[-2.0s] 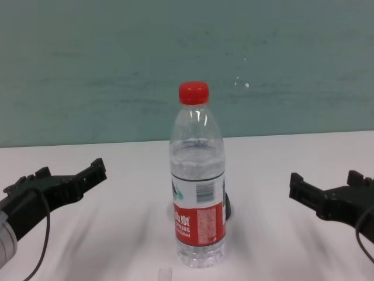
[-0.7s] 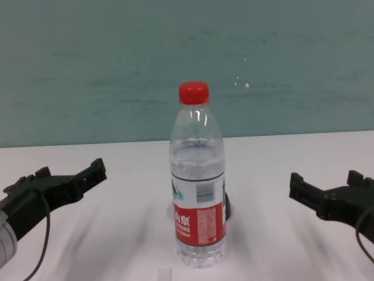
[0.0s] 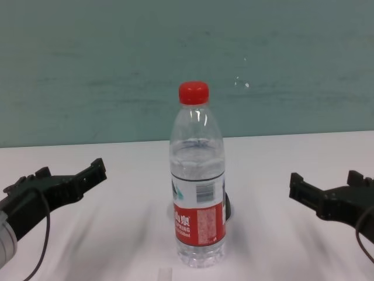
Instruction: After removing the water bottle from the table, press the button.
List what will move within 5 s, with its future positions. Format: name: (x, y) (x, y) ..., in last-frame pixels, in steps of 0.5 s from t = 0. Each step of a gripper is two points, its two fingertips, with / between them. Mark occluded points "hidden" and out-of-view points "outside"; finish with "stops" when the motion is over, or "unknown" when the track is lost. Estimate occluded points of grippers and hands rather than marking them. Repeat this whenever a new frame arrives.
left gripper: (100, 166)/(45, 174) (100, 166)/(45, 174) (100, 165)/(45, 173) (88, 161)/(34, 170) (77, 177)/(20, 186) (82, 193)/(21, 201) (114, 199)/(52, 204) (141, 199)/(80, 201) (156, 200)/(97, 200) (171, 198)/(113, 197) (173, 196)/(116, 195)

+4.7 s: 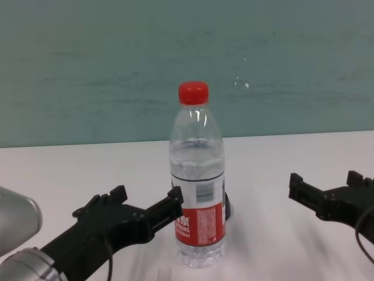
left gripper: (177, 196)/(120, 194) (170, 196)/(114, 195) (163, 195)/(107, 195) (140, 191)/(83, 191) (114, 187)/(55, 187) (93, 183)/(34, 183) (81, 182)/(24, 181) (70, 181)/(14, 178) (67, 181)/(13, 178) (71, 183)/(17, 180) (71, 183)/(16, 179)
right gripper: (295, 181)/(352, 179) (295, 181)/(352, 179) (295, 181)/(352, 179) (295, 181)/(352, 179) (295, 181)/(352, 179) (295, 181)/(352, 179) (295, 181)/(352, 179) (295, 181)/(352, 179) (295, 181)/(352, 179) (295, 181)/(352, 179) (293, 169)/(350, 166)

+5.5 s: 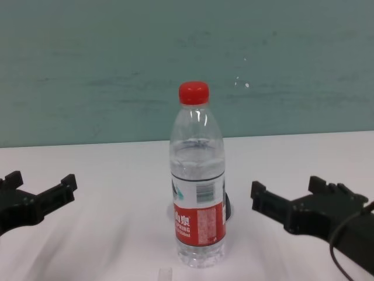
right gripper: (257, 191)/(314, 184) (233, 198)/(291, 187) (216, 198)/(273, 185) (204, 193)/(260, 180) (193, 190)/(248, 176) (183, 187)/(237, 173) (175, 183)/(230, 171) (170, 182)/(225, 170) (171, 181)/(223, 171) (174, 180)/(220, 172) (175, 178)/(219, 171)

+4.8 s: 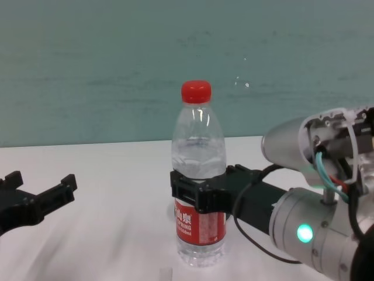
clear water bottle with red cap: (199, 179) (199, 177) (226, 146) (291, 129) (344, 135) (357, 149) (362, 164) (363, 167) (363, 169) (363, 171) (362, 172)
right gripper: (175, 179)/(219, 172) (174, 177)/(219, 169) (201, 148)/(247, 142) (265, 132)/(315, 128) (320, 135)/(365, 133) (335, 147)/(373, 147) (340, 160)/(373, 161) (340, 163)/(373, 163) (341, 166)/(373, 166) (340, 167)/(373, 167) (336, 167)/(373, 166)

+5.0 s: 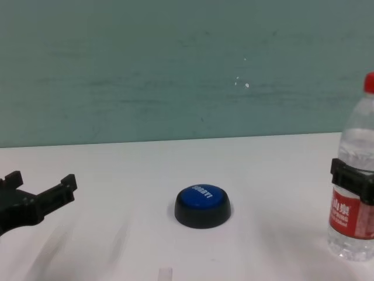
right gripper: (336, 167)/(373, 166) (334, 167)/(373, 166) (334, 166)/(373, 166) (344, 171)/(373, 171) (355, 176)/(373, 175) (336, 178)/(373, 175) (317, 179)/(372, 174) (304, 178)/(366, 172) (287, 171)/(348, 164) (269, 161)/(327, 153) (260, 149)/(316, 140)

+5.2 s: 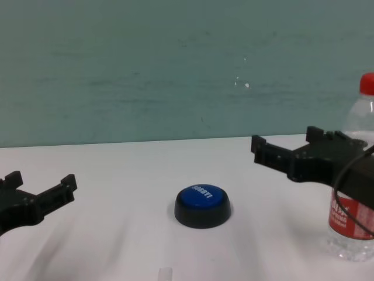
right gripper: (256, 145)/(311, 135) (244, 144)/(296, 135) (227, 140)/(278, 131) (219, 142)/(268, 132) (218, 157)/(265, 146) (217, 171)/(262, 161) (212, 173)/(257, 162) (207, 171)/(251, 161) (203, 172)/(247, 161) (203, 174)/(246, 164) (202, 177)/(245, 167)

